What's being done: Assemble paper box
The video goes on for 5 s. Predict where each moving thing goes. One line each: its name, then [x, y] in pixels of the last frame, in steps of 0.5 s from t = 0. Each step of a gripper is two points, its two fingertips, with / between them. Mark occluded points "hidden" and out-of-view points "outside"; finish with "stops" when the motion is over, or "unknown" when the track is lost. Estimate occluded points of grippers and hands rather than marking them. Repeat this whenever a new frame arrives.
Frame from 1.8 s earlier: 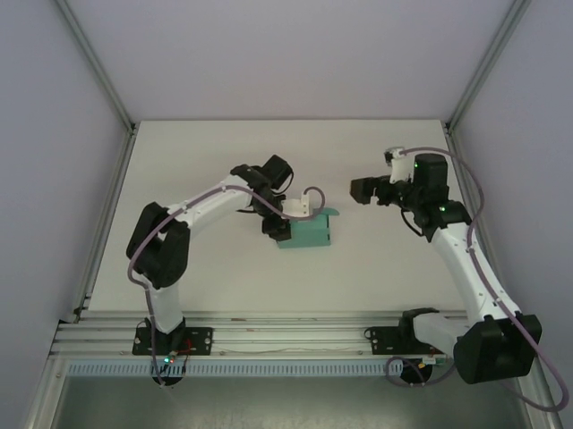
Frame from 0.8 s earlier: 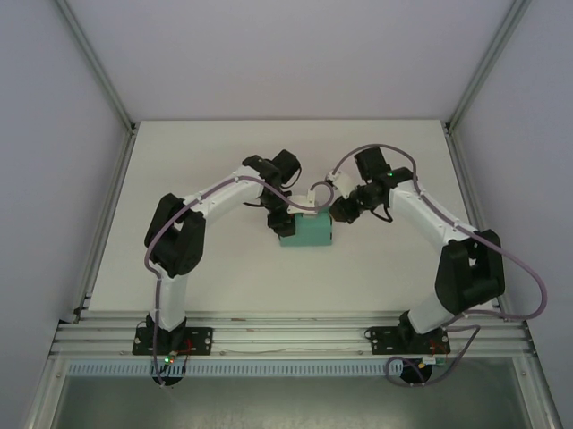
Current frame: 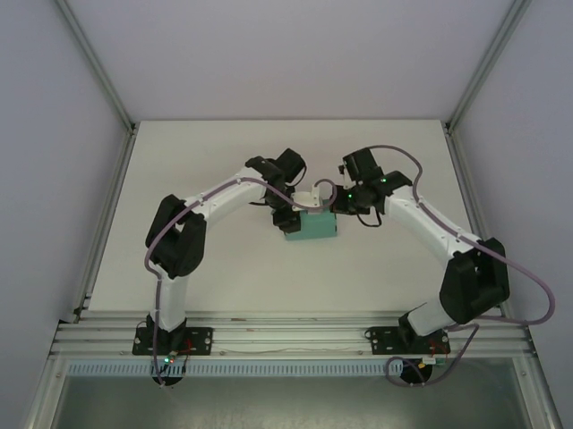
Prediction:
robot's left gripper: [293, 211]/[296, 223] [291, 210]/[294, 221] [291, 208]/[298, 223] [281, 189]/[300, 214] [268, 201]/[278, 207] [272, 204]/[273, 204] [272, 205]/[272, 205] [274, 205]/[275, 205] [276, 205]/[277, 205] [276, 213]/[277, 213] [281, 212]/[282, 212]
robot's right gripper: [327, 206]/[328, 206] [325, 208]/[326, 208] [327, 212]/[327, 212] [325, 213]/[325, 213] [324, 212]/[324, 212] [323, 211]/[323, 211] [321, 216]/[322, 216] [323, 216]/[323, 216] [323, 215]/[323, 215] [322, 220]/[326, 218] [315, 230]/[336, 220]

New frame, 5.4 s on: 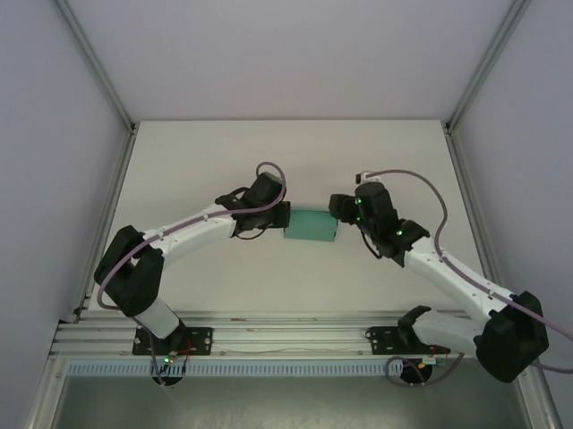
robot's left gripper: [283, 211]/[284, 210] [283, 210]/[284, 210] [272, 217]/[289, 217] [261, 196]/[286, 190] [276, 206]/[285, 203] [281, 206]/[282, 205] [283, 204]/[284, 203] [269, 199]/[289, 195] [212, 171]/[241, 159] [173, 206]/[202, 189] [171, 211]/[199, 193]
robot's right gripper: [330, 202]/[349, 198] [332, 211]/[347, 209] [330, 210]/[344, 208] [330, 210]/[343, 208] [330, 209]/[343, 207] [330, 211]/[335, 210] [333, 213]/[334, 213] [333, 203]/[345, 202] [313, 209]/[334, 185] [306, 229]/[310, 202] [308, 222]/[310, 207]

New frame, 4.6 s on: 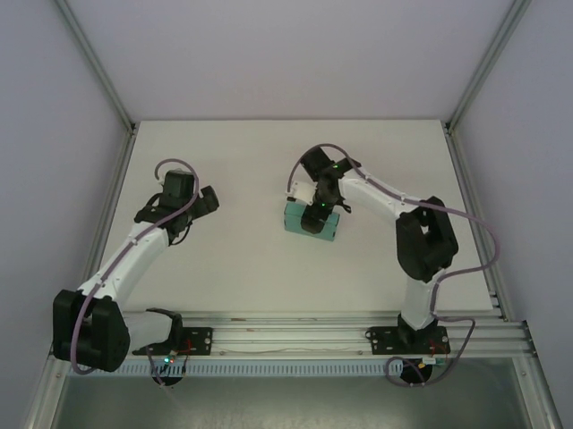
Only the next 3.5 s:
teal paper box: [312, 221] [312, 210] hidden hidden [305, 206] stops
robot's left gripper: [172, 206]/[200, 189] [170, 211]/[199, 194] [168, 213]/[197, 196] [167, 213]/[196, 195] [167, 212]/[196, 195] [157, 209]/[186, 192] [153, 205]/[181, 191] [153, 201]/[182, 187]
robot's right gripper: [306, 228]/[309, 205] [307, 219]/[309, 204] [300, 205]/[298, 191] [303, 217]/[300, 197] [303, 229]/[302, 197] [346, 185]/[377, 168] [387, 204]/[420, 206] [388, 199]/[419, 203]

